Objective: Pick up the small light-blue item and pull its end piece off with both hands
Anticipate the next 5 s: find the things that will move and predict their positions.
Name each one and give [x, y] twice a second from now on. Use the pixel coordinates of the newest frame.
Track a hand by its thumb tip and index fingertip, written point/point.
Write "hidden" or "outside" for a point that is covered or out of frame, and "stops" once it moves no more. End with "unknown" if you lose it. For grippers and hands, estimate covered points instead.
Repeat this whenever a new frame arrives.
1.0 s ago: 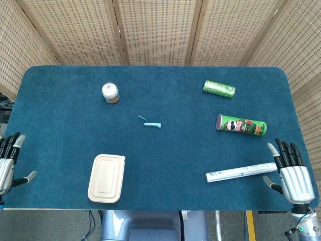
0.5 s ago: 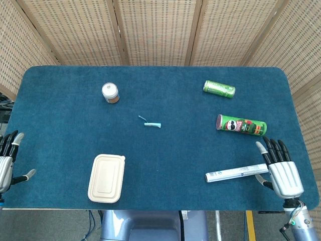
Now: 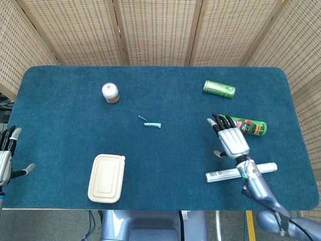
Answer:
small light-blue pad: [152, 125] [152, 125] [152, 125] [152, 125] [151, 126] [146, 126] [149, 128] [150, 133] [147, 137] stops
thin light-blue strip: [143, 118] [143, 118] [143, 118] [143, 119] [143, 119] [137, 119] [139, 123] [140, 128] [136, 132] stops
left robot hand: [34, 165]/[21, 129] [31, 161]/[16, 126] [28, 159]/[12, 124] [25, 159]/[8, 124] [26, 159]/[9, 124] [30, 157]/[15, 121] [60, 132]/[63, 103] [90, 124]/[98, 106] [110, 130]/[121, 113] [121, 134]/[134, 117] [127, 135]/[138, 122]
right robot hand: [215, 152]/[208, 119] [174, 135]/[170, 113] [163, 131]/[160, 114] [157, 130]/[154, 118] [155, 130]/[152, 120] [150, 129]/[148, 119] [154, 131]/[150, 120] [155, 136]/[151, 124] [152, 138]/[147, 127] stops

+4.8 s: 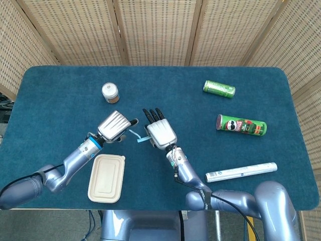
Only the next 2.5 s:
small light-blue pad: [145, 139] [147, 138] [149, 137] [150, 136] [157, 133] [164, 132]
thin light-blue strip: [135, 134] [136, 133] [138, 133] [140, 133] [111, 126] [104, 125]
left robot hand: [125, 136]/[137, 121] [130, 134]/[139, 124] [134, 133]/[141, 126] [136, 132]/[142, 127] [107, 125]/[112, 118] [85, 127]/[96, 103]
right robot hand: [150, 140]/[145, 128] [152, 139]/[147, 128] [153, 139]/[149, 127] [155, 138]/[151, 126] [162, 135]/[157, 124] [169, 135]/[161, 109]

